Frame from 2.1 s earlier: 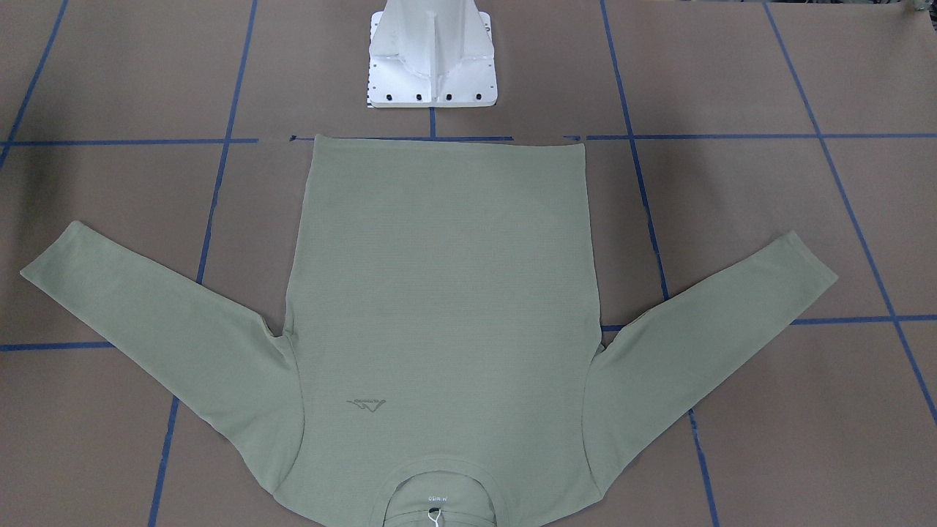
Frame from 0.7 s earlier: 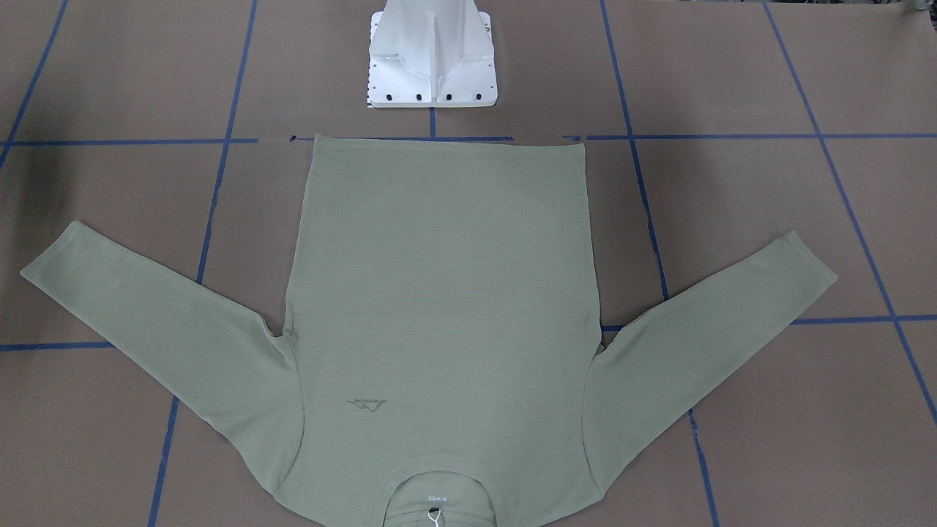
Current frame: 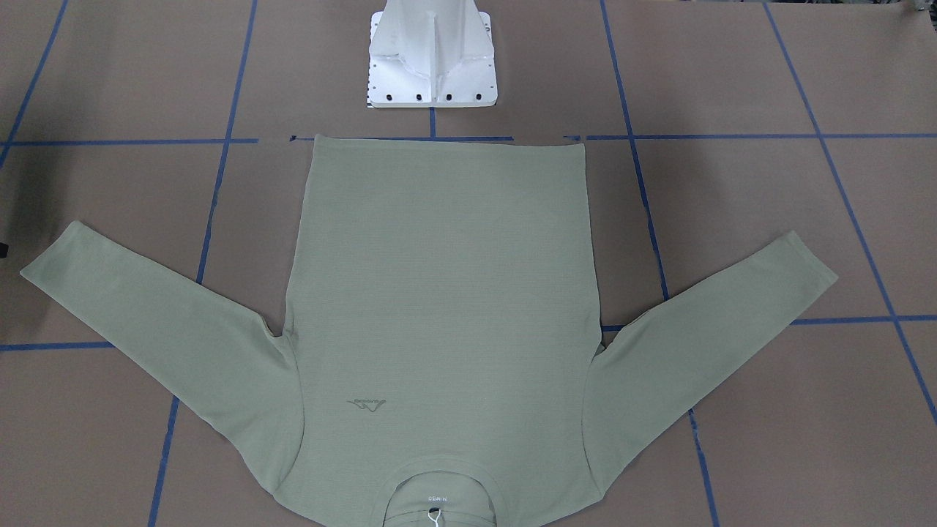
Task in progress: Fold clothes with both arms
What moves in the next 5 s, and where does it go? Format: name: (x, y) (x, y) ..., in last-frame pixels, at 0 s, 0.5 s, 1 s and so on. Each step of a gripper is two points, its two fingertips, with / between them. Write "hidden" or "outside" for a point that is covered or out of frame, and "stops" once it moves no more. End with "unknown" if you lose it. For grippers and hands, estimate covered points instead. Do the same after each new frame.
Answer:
green long-sleeved shirt: (438, 343) (438, 343) (438, 343) (438, 343) (438, 343) (438, 343) (442, 344) (453, 346) (464, 346) stops
robot's right gripper: (9, 251)/outside (29, 272)/outside (40, 275)/(1, 271) (45, 272)/(9, 269) (44, 272)/(22, 270) (37, 270)/(36, 270) (86, 262)/(84, 262) (277, 297)/(275, 296) (452, 326)/(450, 326) (541, 323)/(540, 323) (580, 307)/(578, 306)

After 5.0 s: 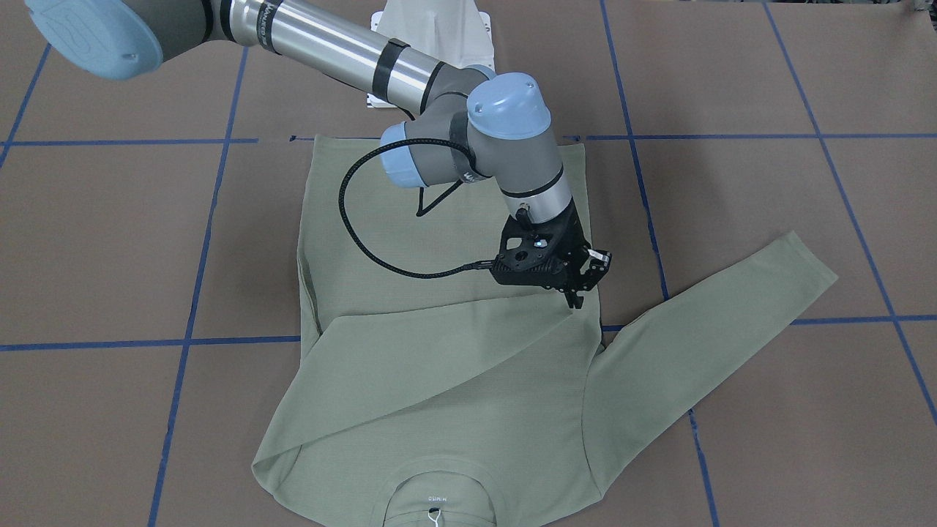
robot's left gripper: outside outside outside/(905, 206) (908, 261)/(857, 251) (883, 284)/(842, 278) (845, 278)/(812, 274) (839, 278)/(811, 274) (834, 276)/(816, 274) (824, 275)/(823, 275) (794, 265)/(794, 265) (694, 261)/(694, 261)
robot's right gripper: (578, 307)/(576, 306) (595, 310)/(591, 310) (642, 298)/(595, 298) (604, 280)/(543, 278) (466, 267)/(413, 268) (397, 256)/(346, 259) (394, 256)/(343, 259) (395, 254)/(344, 257) (395, 253)/(345, 256) (376, 252)/(326, 254) (299, 273)/(249, 275)

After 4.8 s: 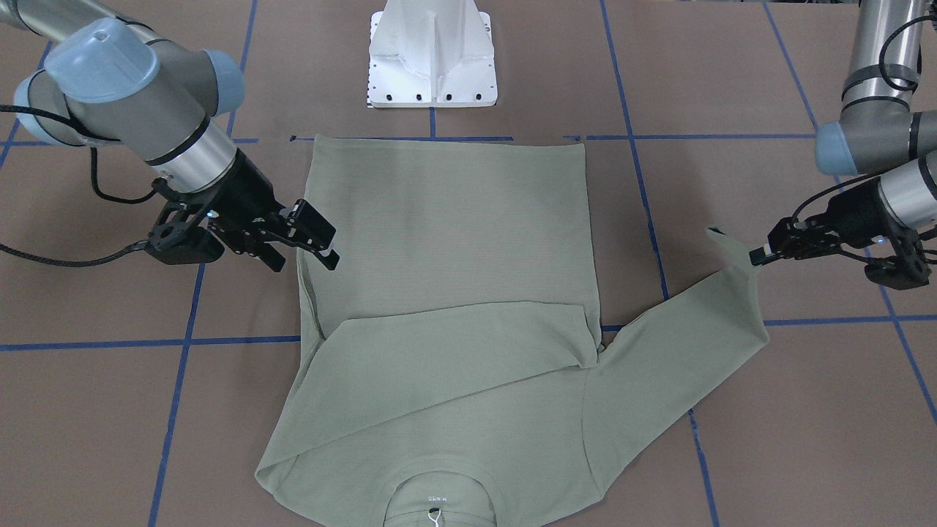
green long-sleeved shirt: (466, 347) (455, 347) (450, 346) stops
robot's left gripper: (750, 261)/(750, 261) (563, 266)/(562, 266) (375, 309)/(374, 309) (320, 337)/(319, 337) (348, 309)/(311, 303) (436, 243)/(404, 232) (521, 212)/(491, 200) (557, 208)/(524, 196) (567, 206)/(527, 193) stops
robot's right gripper: (334, 265)/(284, 267) (234, 276)/(184, 280) (178, 276)/(127, 279) (154, 277)/(103, 279) (168, 272)/(118, 274) (285, 238)/(239, 236) (342, 176)/(303, 169) (345, 138)/(311, 130) (340, 141)/(310, 132) (333, 147)/(312, 140) (324, 143)/(323, 143)

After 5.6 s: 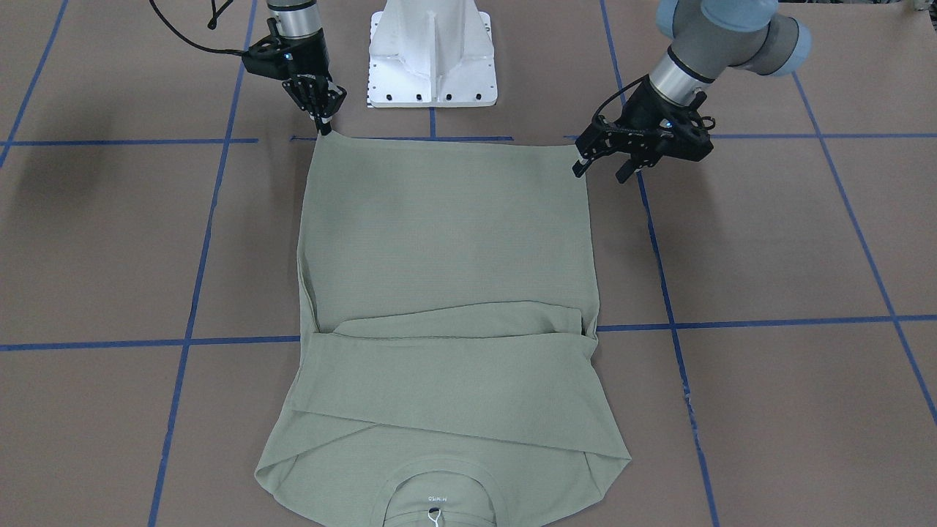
green long-sleeved shirt: (445, 344) (445, 344) (445, 344) (445, 344) (445, 341) (445, 334) (445, 327) (445, 309) (447, 314) (450, 335) (452, 355)
robot's left gripper: (615, 181)/(575, 175) (602, 155)/(567, 157) (592, 152)/(561, 156) (587, 153)/(560, 156) (584, 149)/(560, 152) (571, 148)/(570, 149) (556, 104)/(555, 104) (541, 76)/(540, 76) (559, 137)/(558, 137) (588, 238)/(587, 238) (622, 313)/(620, 314)
robot's right gripper: (327, 135)/(326, 135) (326, 132)/(325, 132) (327, 131)/(325, 131) (328, 131)/(326, 131) (327, 131)/(326, 131) (328, 131)/(326, 131) (319, 121)/(318, 121) (304, 103)/(303, 103) (308, 152)/(307, 152) (279, 265)/(277, 265) (268, 366)/(267, 366)

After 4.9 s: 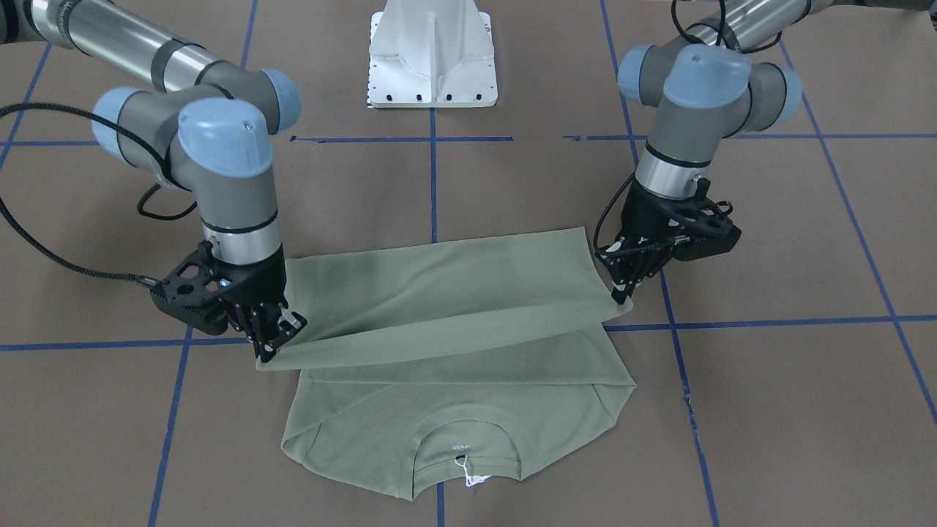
robot's left gripper: (620, 304)/(618, 304) (636, 371)/(635, 371) (635, 386)/(634, 386) (637, 387)/(631, 389) (639, 378)/(618, 384) (621, 338)/(601, 339) (619, 318)/(599, 317) (620, 317)/(600, 316) (622, 318)/(602, 317) (631, 318)/(610, 318) (632, 318)/(611, 318)
robot's right gripper: (267, 358)/(265, 357) (272, 417)/(271, 416) (278, 427)/(277, 426) (288, 426)/(283, 423) (296, 407)/(267, 393) (271, 338)/(241, 324) (309, 285)/(284, 270) (300, 279)/(278, 264) (302, 278)/(283, 266) (298, 284)/(280, 272) (297, 290)/(278, 278)

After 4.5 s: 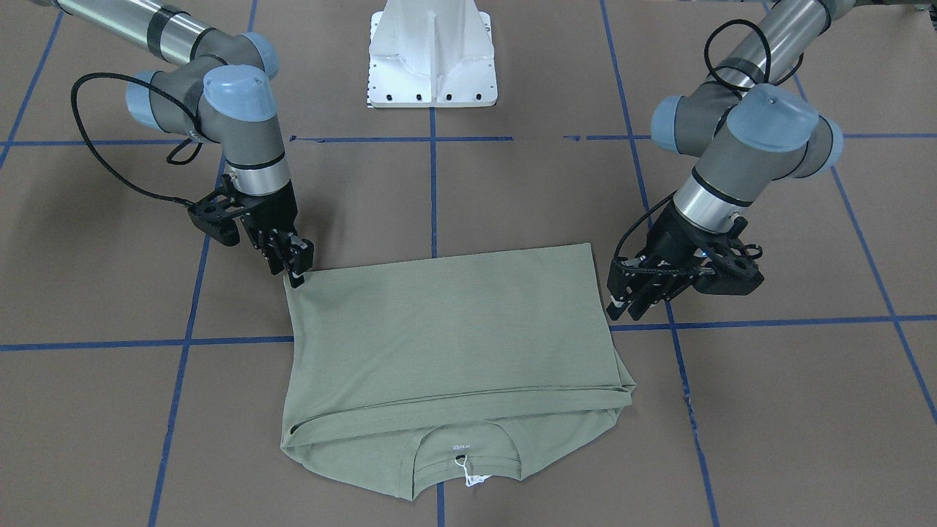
green long-sleeved shirt: (452, 363) (452, 363) (451, 360) (428, 318) (406, 276) (391, 247) stops
robot's left gripper: (631, 318)/(611, 318) (632, 318)/(611, 318) (631, 318)/(611, 318) (628, 315)/(608, 314) (605, 264)/(574, 257) (563, 208)/(519, 190) (543, 188)/(501, 185) (556, 203)/(518, 208) (567, 219)/(537, 227) (568, 226)/(544, 233) (560, 230)/(555, 231)
robot's right gripper: (298, 285)/(279, 273) (297, 290)/(278, 278) (294, 290)/(282, 282) (296, 265)/(295, 264) (315, 148)/(313, 147) (310, 86)/(303, 82) (327, 94)/(291, 73) (320, 153)/(275, 132) (320, 186)/(276, 166) stops

